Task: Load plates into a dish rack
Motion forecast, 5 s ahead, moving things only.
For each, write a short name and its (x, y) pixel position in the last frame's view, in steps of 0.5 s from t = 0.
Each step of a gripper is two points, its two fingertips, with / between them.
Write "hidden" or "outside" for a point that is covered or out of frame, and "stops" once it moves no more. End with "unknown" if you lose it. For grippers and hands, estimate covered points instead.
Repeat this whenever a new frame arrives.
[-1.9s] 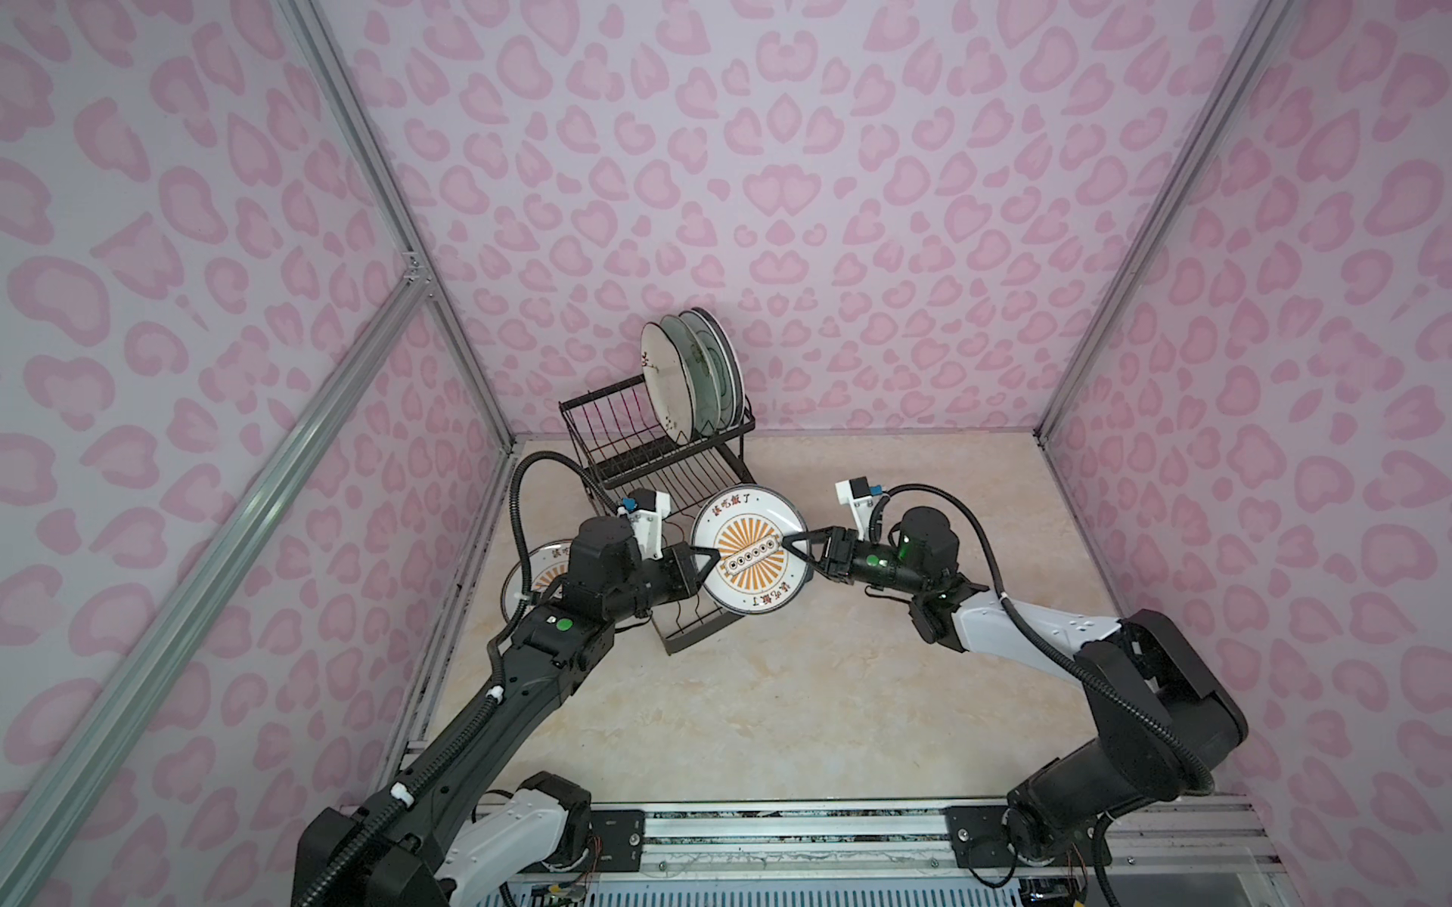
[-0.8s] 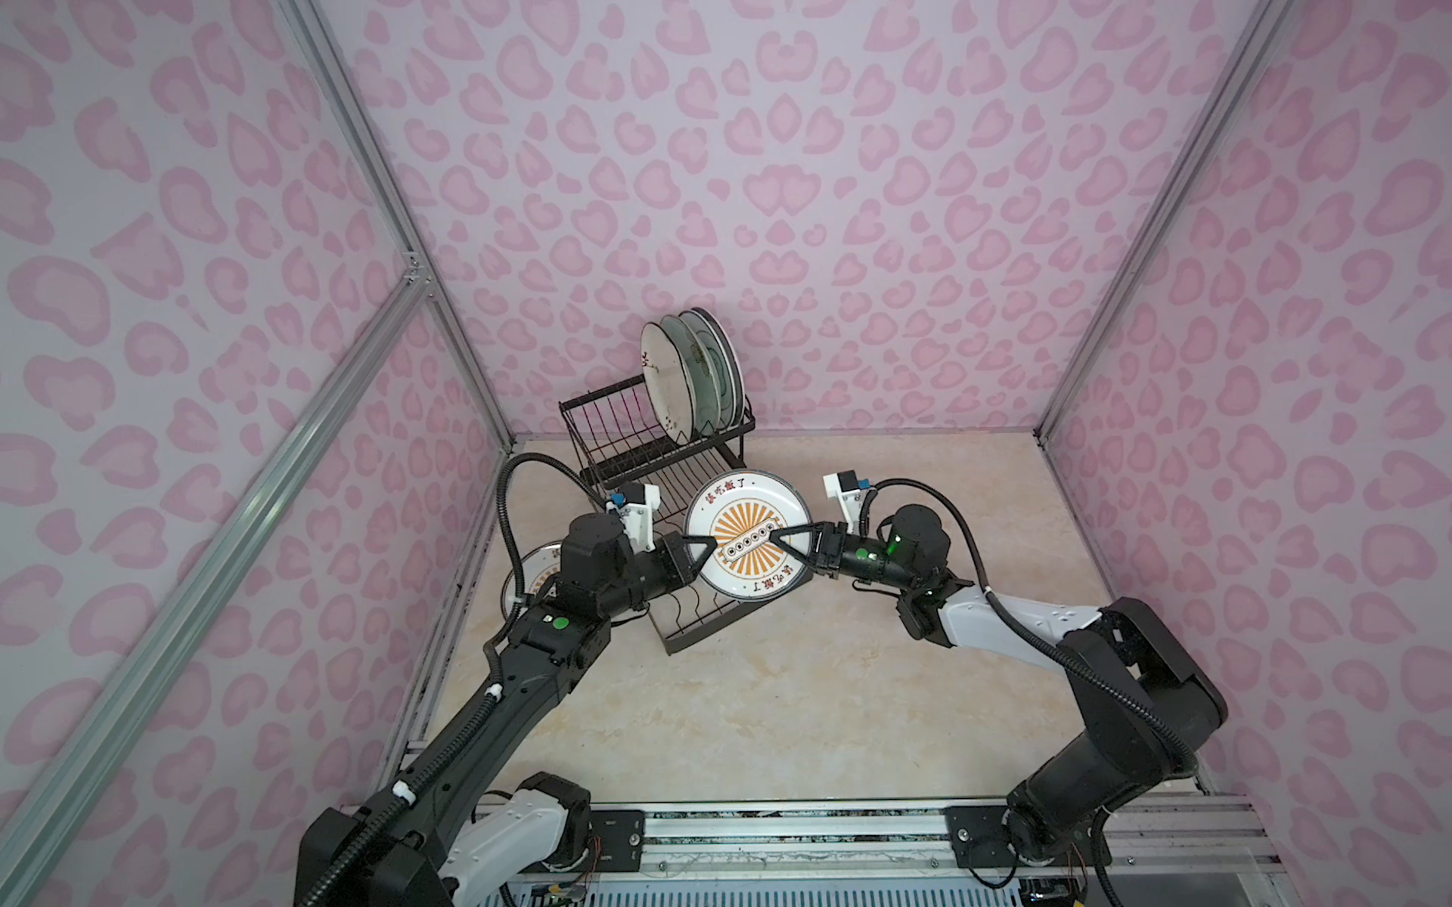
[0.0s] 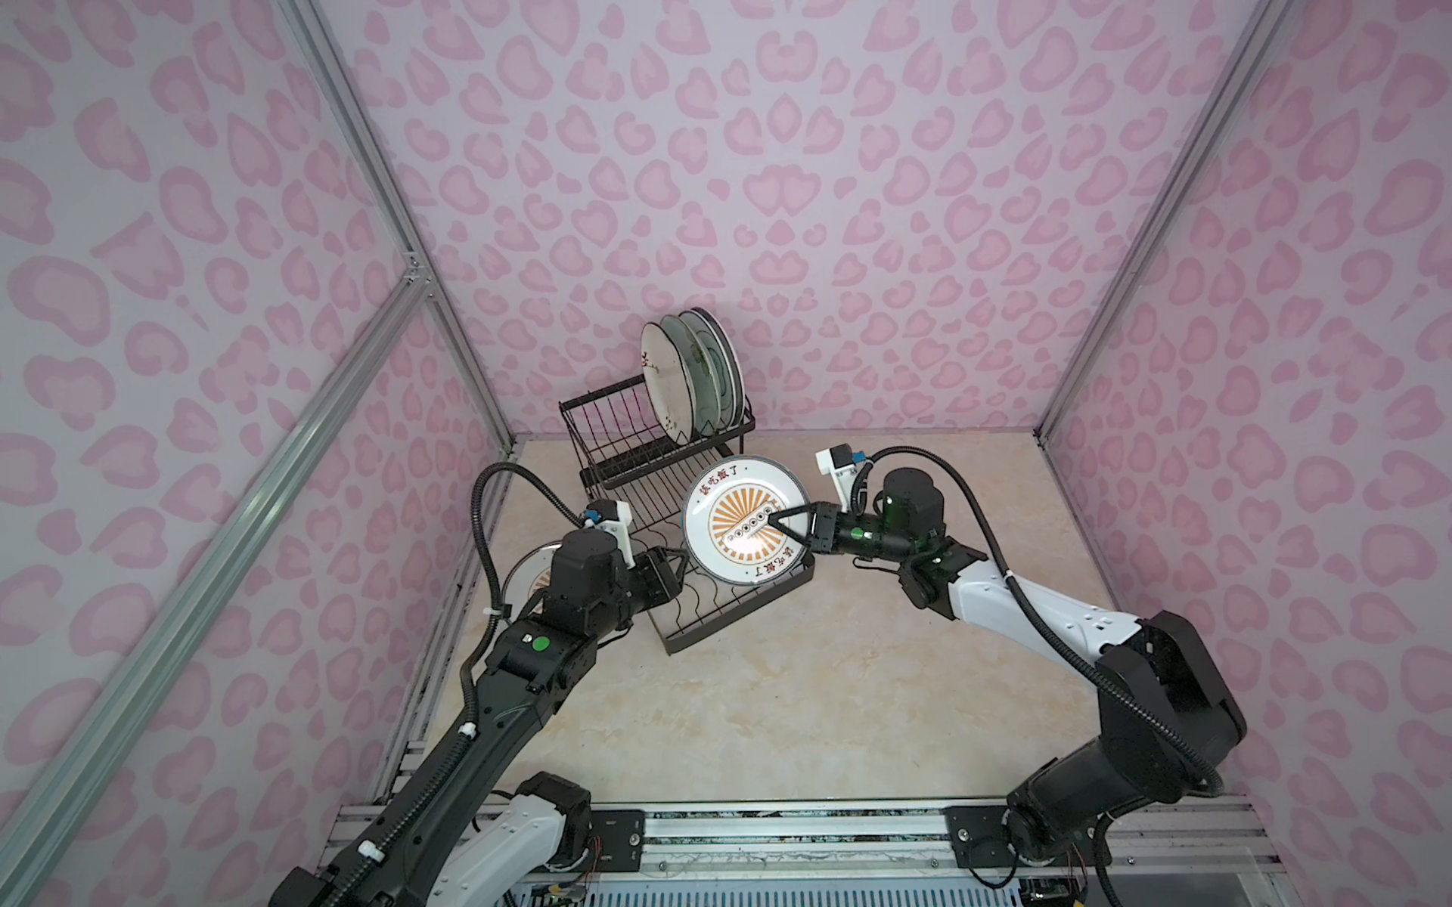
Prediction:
white plate with orange sunburst: (744, 519) (735, 460) (676, 392) (649, 367) (640, 367) (642, 377) (646, 384) (649, 390) stops
robot's left gripper: (665, 562)/(687, 554) (620, 593)/(645, 582) (610, 601)/(636, 591) (606, 614)/(632, 603) (615, 619)/(639, 609) stops
robot's right gripper: (770, 518)/(771, 519) (759, 461)/(761, 460) (703, 392)/(706, 391) (673, 369)/(677, 368) (660, 380)/(663, 379) (661, 382)/(665, 381) (665, 388)/(669, 387) (669, 392)/(672, 391) (667, 396)/(670, 395) stops

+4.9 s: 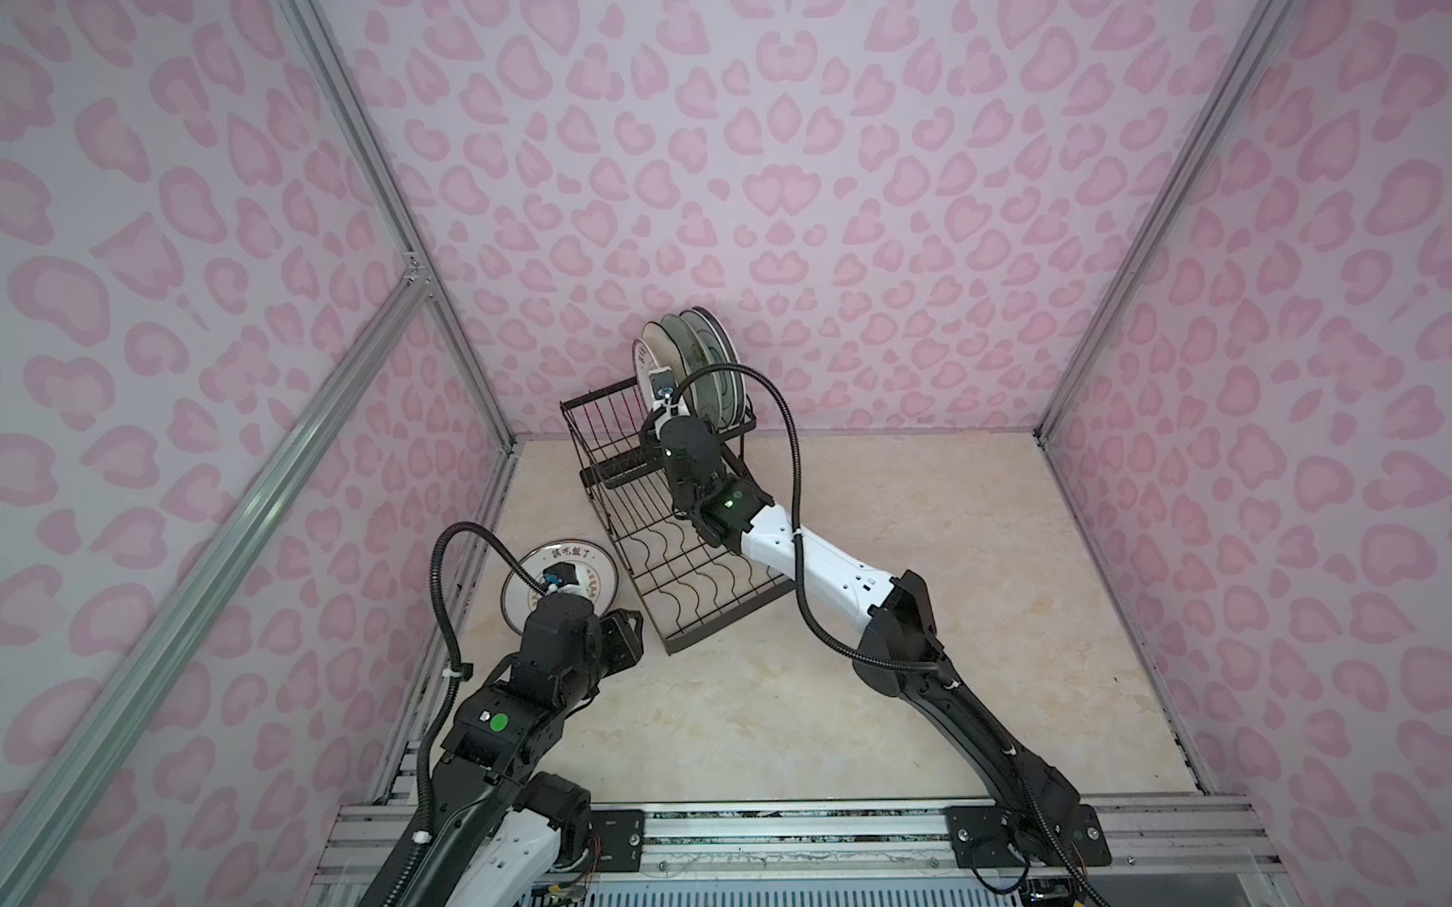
robot's left gripper: (616, 625)/(640, 615) (615, 625)/(639, 615) (615, 625)/(639, 615) (619, 619)/(643, 608) (598, 611)/(620, 596) (567, 631)/(581, 608) (549, 648)/(557, 623) (547, 649)/(553, 624) stops
robot's right gripper: (658, 400)/(675, 395) (651, 394)/(677, 387) (653, 378)/(683, 371) (686, 372)/(718, 363) (795, 406)/(825, 403) (860, 447)/(888, 447) (892, 471)/(918, 474) (903, 475)/(928, 480) (911, 478)/(935, 483) stops

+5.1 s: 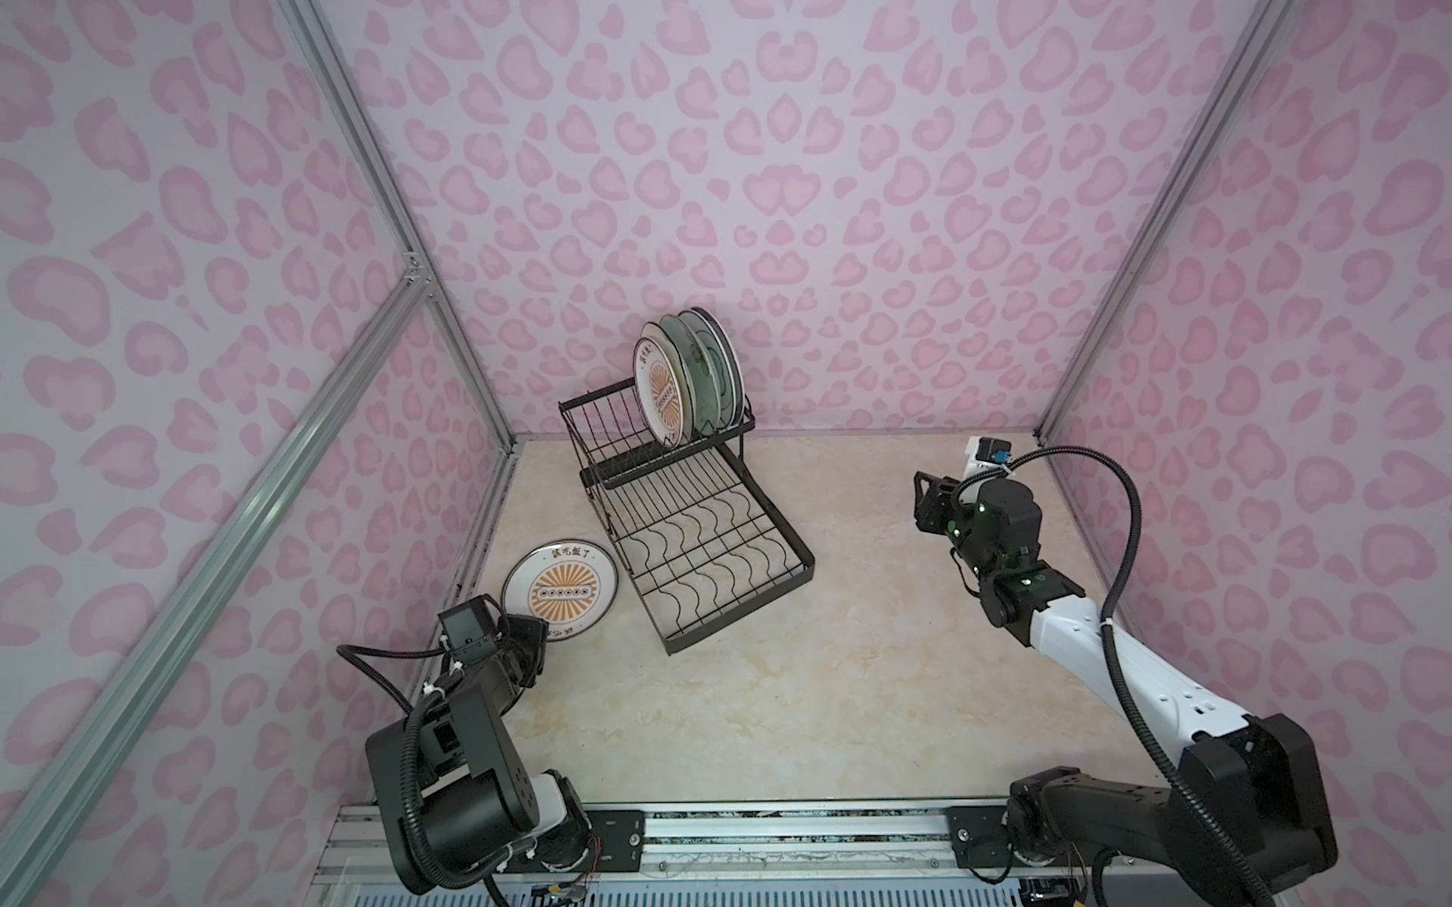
white plate with orange sunburst: (558, 587) (560, 585) (560, 585) (560, 583) (560, 581) (556, 585) (546, 593) (543, 582) (552, 578) (572, 582) (590, 580)
robot's left gripper: (540, 645)/(543, 624) (540, 638)/(543, 620) (541, 634)/(542, 621) (541, 634)/(542, 625) (542, 633)/(543, 628) (536, 627)/(537, 623) (524, 632)/(525, 629) (517, 625)/(518, 622) (523, 621)/(524, 618) (541, 624)/(541, 622) (553, 617)/(554, 614)

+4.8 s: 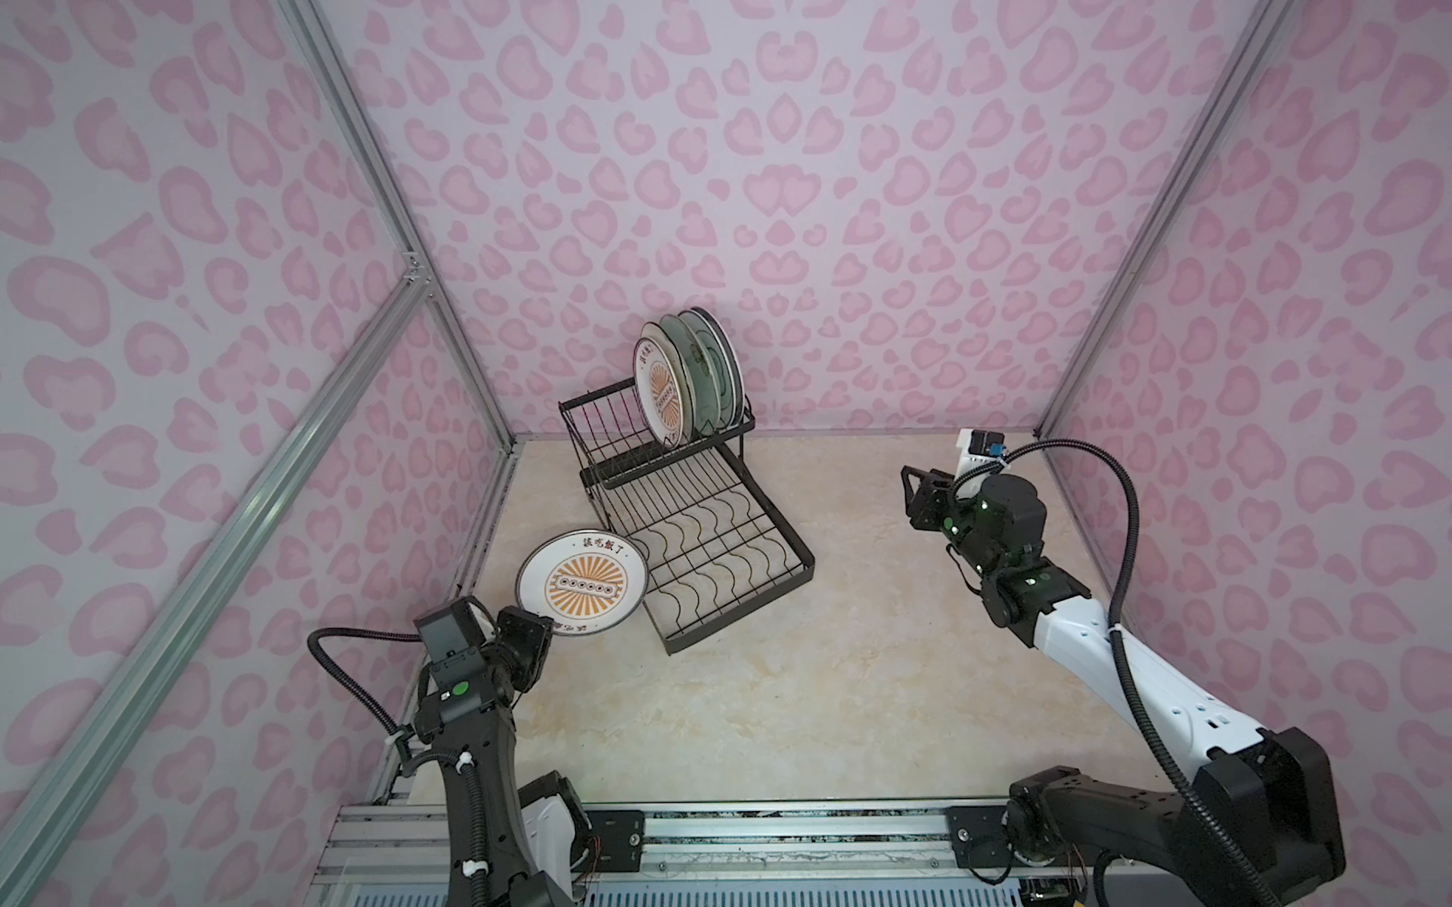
white plate with orange sunburst: (581, 580) (605, 579) (628, 578) (649, 560) (678, 544) (697, 539) (712, 533) (712, 528) (718, 530) (723, 532) (707, 504)
robot's left gripper: (549, 622)/(550, 620) (561, 618)/(562, 615) (585, 610)/(586, 607) (602, 588)/(604, 586) (630, 565)/(632, 564) (654, 552)/(655, 551) (662, 550)/(664, 548) (664, 546)/(665, 545) (658, 550)/(669, 541) (626, 550)/(641, 537) (587, 572)/(602, 557)
robot's right gripper: (906, 469)/(930, 473) (897, 467)/(921, 470) (854, 478)/(873, 482) (787, 504)/(798, 509) (762, 522)/(773, 528) (748, 533)/(758, 537) (744, 536)/(748, 538) (746, 532)/(747, 533) (746, 534)/(747, 535) (756, 534)/(758, 534) (748, 506)/(750, 506)

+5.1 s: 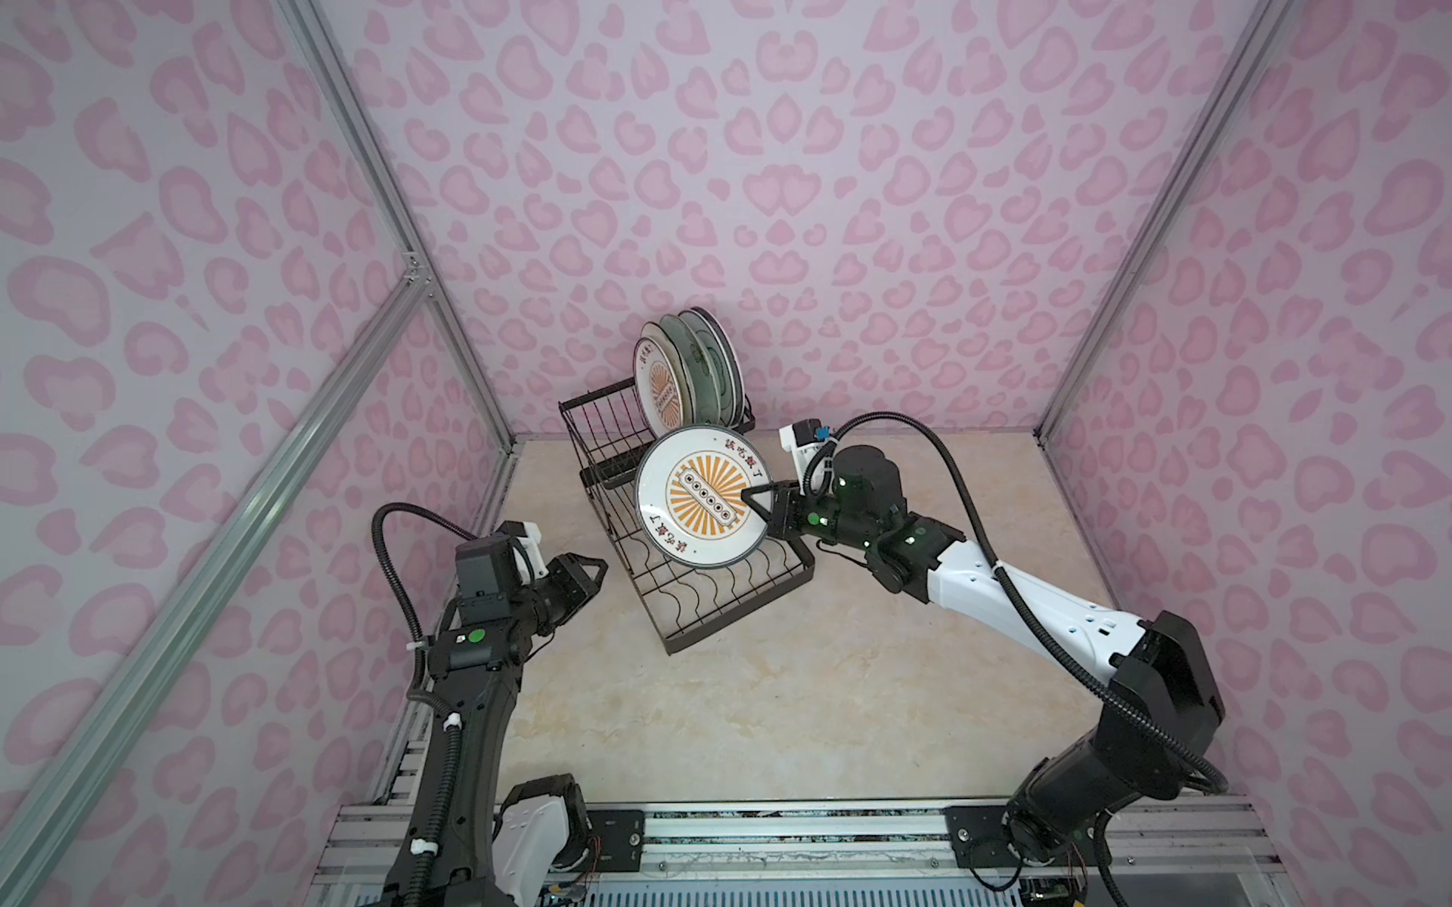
white plate with orange sunburst: (703, 497) (667, 444) (656, 399) (651, 385) (642, 365) (633, 367) (623, 376) (618, 384) stops
robot's left gripper: (590, 578)/(605, 564) (597, 593)/(612, 579) (597, 595)/(612, 582) (595, 609)/(609, 594) (594, 608)/(608, 594) (597, 617)/(611, 603) (600, 624)/(614, 609) stops
robot's right gripper: (742, 495)/(745, 495) (710, 443)/(712, 442) (697, 403)/(700, 401) (692, 390)/(696, 389) (677, 376)/(681, 375) (666, 373)/(669, 373) (658, 385)/(661, 384) (651, 393)/(654, 393) (650, 400)/(653, 400) stops

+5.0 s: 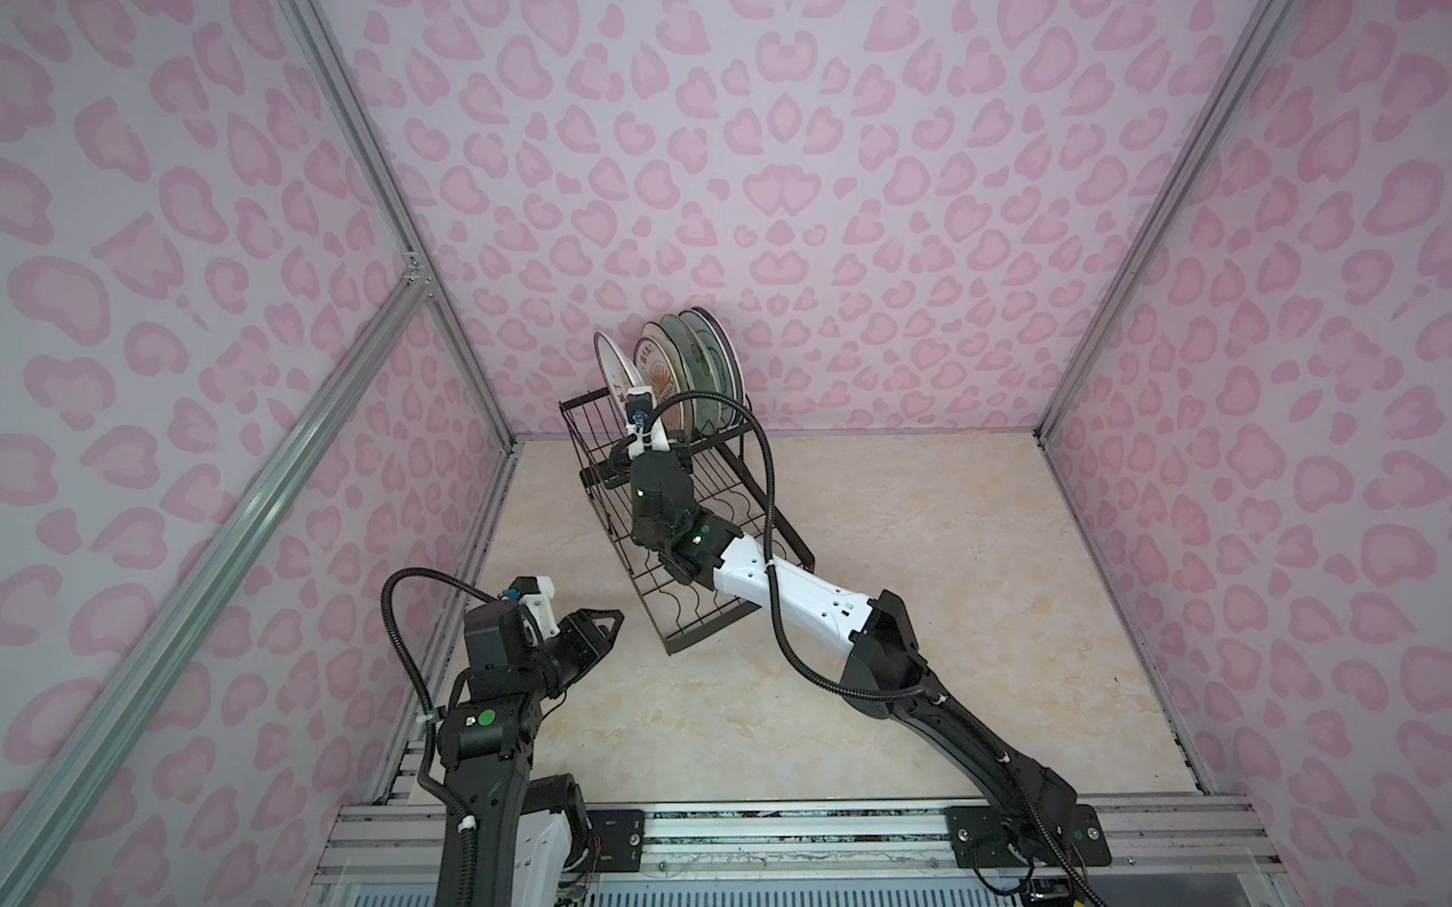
robot's left gripper: (607, 628)/(621, 615) (609, 628)/(623, 615) (610, 629)/(623, 615) (611, 630)/(624, 616) (612, 632)/(625, 619) (612, 633)/(626, 619) (613, 633)/(627, 619) (612, 633)/(626, 619) (611, 633)/(625, 619) (605, 623)/(621, 608) (585, 596)/(603, 579)
robot's right gripper: (648, 408)/(651, 408) (646, 414)/(649, 414) (647, 414)/(650, 414) (648, 414)/(651, 414) (649, 416)/(652, 415) (648, 414)/(658, 413) (638, 414)/(665, 412) (625, 403)/(666, 400) (624, 371)/(672, 365) (643, 352)/(692, 343) (762, 385)/(807, 379)

